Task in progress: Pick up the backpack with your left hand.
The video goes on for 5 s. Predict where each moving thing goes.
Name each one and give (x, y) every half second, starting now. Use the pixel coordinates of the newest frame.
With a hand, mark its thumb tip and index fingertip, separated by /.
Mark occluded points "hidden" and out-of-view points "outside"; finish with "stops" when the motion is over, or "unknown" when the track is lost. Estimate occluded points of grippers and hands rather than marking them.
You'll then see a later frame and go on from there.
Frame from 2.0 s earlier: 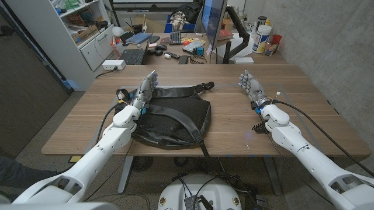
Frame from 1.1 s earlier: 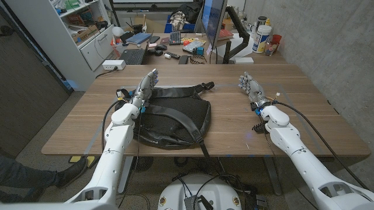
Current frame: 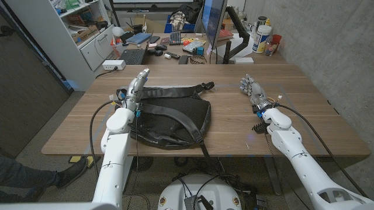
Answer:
left robot hand: (147, 72)/(148, 69) (145, 72)/(143, 69) (143, 72)/(138, 70) (139, 73)/(132, 70) (135, 74)/(127, 71) (130, 76)/(122, 73) (124, 79)/(115, 75) (120, 79)/(111, 76) (120, 80)/(110, 77) (120, 82)/(110, 79) (121, 85)/(110, 83)

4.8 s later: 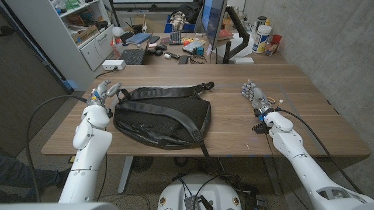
black backpack: (164, 117) (164, 117) (164, 117) (164, 117) (164, 117) (164, 117) (164, 117) (165, 118) (167, 119) (170, 120) (172, 121)
left robot hand: (120, 84)/(110, 82) (121, 87)/(111, 86) (122, 89)/(113, 89) (126, 91)/(117, 91) (130, 91)/(121, 92) (135, 92)/(125, 93) (137, 93)/(129, 93) (139, 96)/(132, 95) (138, 99)/(132, 97) (136, 103)/(133, 99) (135, 105)/(134, 100)
right robot hand: (249, 80)/(244, 85) (250, 78)/(245, 81) (251, 76)/(245, 80) (251, 75)/(245, 79) (252, 75)/(245, 78) (252, 75)/(245, 78) (250, 74)/(244, 77) stops

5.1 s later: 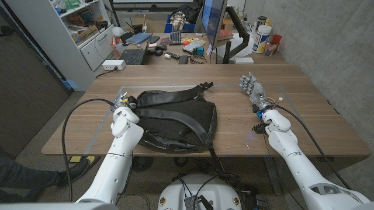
black backpack: (172, 121) (173, 121) (174, 120) (174, 117) (175, 115) (174, 113) (174, 109) (172, 105) (171, 100) (169, 94) (167, 88)
left robot hand: (136, 105)/(134, 100) (136, 104)/(134, 99) (136, 99)/(134, 95) (138, 93)/(135, 88) (140, 87)/(137, 82) (141, 81)/(138, 76) (142, 74)/(139, 69) (142, 67)/(139, 60) (142, 59)/(139, 52) (144, 50)/(141, 42) (146, 40)/(143, 32)
right robot hand: (250, 73)/(243, 76) (251, 73)/(243, 76) (251, 73)/(243, 76) (251, 72)/(244, 75) (252, 71)/(244, 74) (253, 70)/(245, 73) (254, 69)/(246, 72) (254, 69)/(246, 72) (255, 68)/(246, 71) (256, 68)/(248, 71) (257, 68)/(249, 70)

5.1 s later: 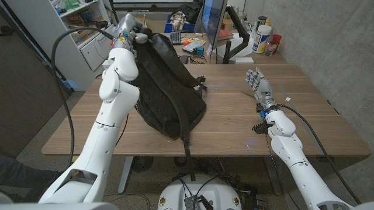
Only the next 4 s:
black backpack: (167, 87) (164, 79) (161, 71) (159, 64) (159, 58) (160, 54) (160, 47) (163, 41) (163, 38)
left robot hand: (146, 38)/(143, 30) (148, 29)/(144, 21) (149, 20)/(145, 12) (151, 11)/(146, 3) (152, 4)/(147, 1) (153, 0)/(148, 0) outside outside outside

